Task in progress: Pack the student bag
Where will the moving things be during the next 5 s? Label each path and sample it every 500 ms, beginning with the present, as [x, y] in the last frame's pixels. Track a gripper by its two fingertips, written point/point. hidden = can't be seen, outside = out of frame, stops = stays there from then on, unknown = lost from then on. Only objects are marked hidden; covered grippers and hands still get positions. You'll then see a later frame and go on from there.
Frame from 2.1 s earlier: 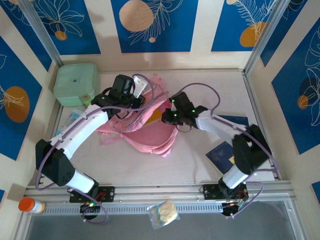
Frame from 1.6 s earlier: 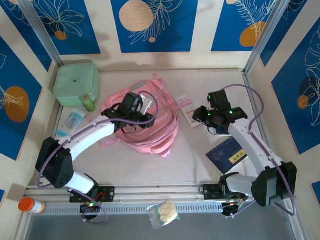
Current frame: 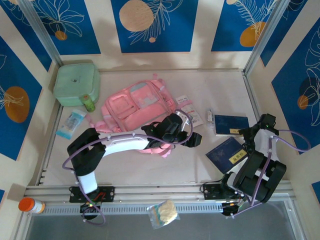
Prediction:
navy book with yellow label: [226, 155] [224, 154] [209, 149] [208, 149] [203, 149] [199, 149] [199, 148] stops
robot's left gripper: [186, 134]/[200, 139] [186, 134]/[200, 140] [187, 136]/[200, 141] [189, 141]/[199, 143] [186, 143]/[194, 144] [185, 143]/[193, 144] stops
robot's right gripper: [243, 138]/[250, 155] [238, 139]/[246, 155] [213, 127]/[225, 140] [218, 132]/[229, 146] [204, 140]/[215, 154] [204, 139]/[215, 153] [200, 140]/[211, 153] [199, 140]/[210, 151] [202, 142]/[208, 148] [205, 144]/[208, 147] [206, 145]/[207, 146]

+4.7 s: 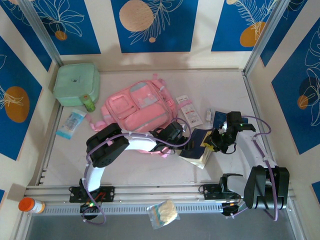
navy book with yellow label: [197, 146] [198, 145] [193, 130] [181, 122] [172, 115] [174, 111] [174, 109] [174, 107] [172, 107] [175, 108] [186, 114]
robot's left gripper: [185, 144]/[191, 144] [184, 143]/[190, 143] [169, 121]/[178, 120] [159, 119]/[166, 117] [163, 115]/[165, 114] [166, 108]/[167, 108] [170, 101]/[170, 100] [167, 105]/[167, 105] [164, 107]/[164, 107] [160, 110]/[163, 109] [144, 119]/[153, 123]
robot's right gripper: [205, 144]/[208, 147] [206, 144]/[207, 144] [203, 129]/[203, 129] [185, 119]/[186, 119] [183, 117]/[183, 117] [184, 115]/[194, 124] [177, 108]/[183, 117] [180, 105]/[183, 112] [178, 108]/[180, 111] [181, 113]/[181, 113] [193, 120]/[194, 121]

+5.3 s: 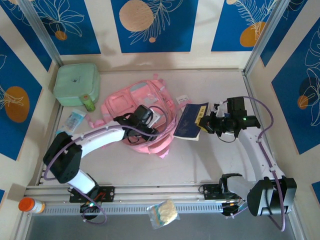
navy book with yellow label: [191, 121] [194, 121] [194, 121] [177, 123] [151, 117] [144, 115] [141, 112] [138, 109] hidden hidden hidden
robot's left gripper: [147, 127]/[155, 134] [149, 124]/[153, 127] [150, 122]/[150, 122] [141, 105]/[142, 105] [138, 103]/[139, 103] [138, 103]/[138, 103] [137, 103]/[138, 103] [137, 103]/[138, 103] [140, 108]/[140, 108] [141, 124]/[148, 125] [154, 130]/[163, 131]
robot's right gripper: [198, 125]/[199, 125] [202, 124]/[202, 125] [201, 124]/[201, 125] [188, 126]/[188, 126] [158, 117]/[159, 118] [160, 118]/[166, 121] [154, 135]/[154, 135] [155, 119]/[155, 119] [166, 118]/[167, 118] [200, 119]/[204, 122] [217, 115]/[223, 122]

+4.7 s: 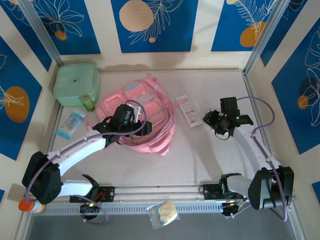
teal-blue book with yellow label: [230, 125] [230, 125] [230, 127] [231, 132] [233, 142] [233, 142] [221, 140] [210, 138] [203, 137] stops
small white eraser: hidden hidden [209, 116] [208, 117] [208, 117] [208, 117] [203, 116] [199, 116] [195, 115] stops
robot's left gripper: [143, 126]/[151, 127] [161, 130]/[171, 132] [170, 127]/[179, 128] [170, 127]/[180, 129] [170, 130]/[180, 131] [183, 132]/[192, 135] [184, 133]/[194, 135] [182, 134]/[192, 136] [182, 138]/[191, 139] [188, 137]/[194, 138] [187, 139]/[192, 140]
robot's right gripper: [207, 120]/[213, 126] [222, 108]/[228, 114] [220, 105]/[225, 110] [215, 115]/[221, 121] [219, 128]/[225, 135] [249, 127]/[255, 138] [243, 132]/[250, 142] [221, 127]/[229, 134] [214, 127]/[223, 135] [208, 141]/[216, 149] [203, 140]/[212, 148]

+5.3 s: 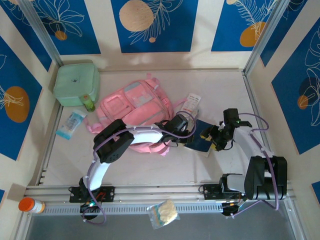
teal-blue book with yellow label: [201, 137] [201, 137] [201, 137] [201, 137] [202, 135] [201, 130] [181, 116] [174, 112] [178, 108] [175, 108] [185, 110]
robot's left gripper: [187, 139]/[191, 140] [187, 139]/[191, 140] [187, 139]/[191, 140] [187, 139]/[191, 140] [187, 139]/[191, 140] [183, 129]/[191, 130] [167, 118]/[175, 115] [171, 114]/[172, 113] [174, 109]/[175, 108] [171, 110]/[172, 109] [160, 115]/[167, 115]
robot's right gripper: [203, 138]/[211, 146] [205, 140]/[213, 147] [204, 142]/[212, 149] [205, 141]/[210, 146] [207, 142]/[207, 142] [209, 133]/[209, 133] [188, 122]/[189, 123] [183, 121]/[183, 121] [183, 117]/[192, 125] [182, 116]/[183, 118] [190, 117]/[190, 117]

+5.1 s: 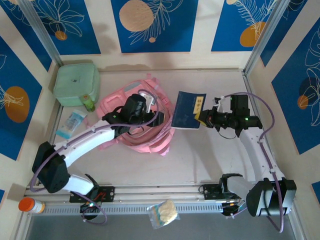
teal-blue book with yellow label: [189, 110] [191, 113] [192, 114] [185, 120] [166, 120] [142, 114] [142, 113] [142, 110] hidden hidden hidden
robot's left gripper: [154, 114]/[163, 117] [147, 122]/[156, 130] [149, 123]/[151, 125] [143, 110]/[143, 110] [136, 102]/[137, 102] [136, 102]/[136, 102] [137, 103]/[137, 103] [140, 107]/[140, 107] [138, 113]/[145, 115] [107, 137]/[116, 133] [109, 141]/[114, 134]
robot's right gripper: [196, 118]/[196, 118] [200, 121]/[200, 121] [200, 121]/[200, 121] [198, 123]/[198, 124] [170, 132]/[171, 132] [152, 115]/[155, 117] [157, 129]/[157, 129] [158, 117]/[158, 117] [183, 119]/[183, 119] [163, 143]/[164, 143] [157, 146]/[158, 146]

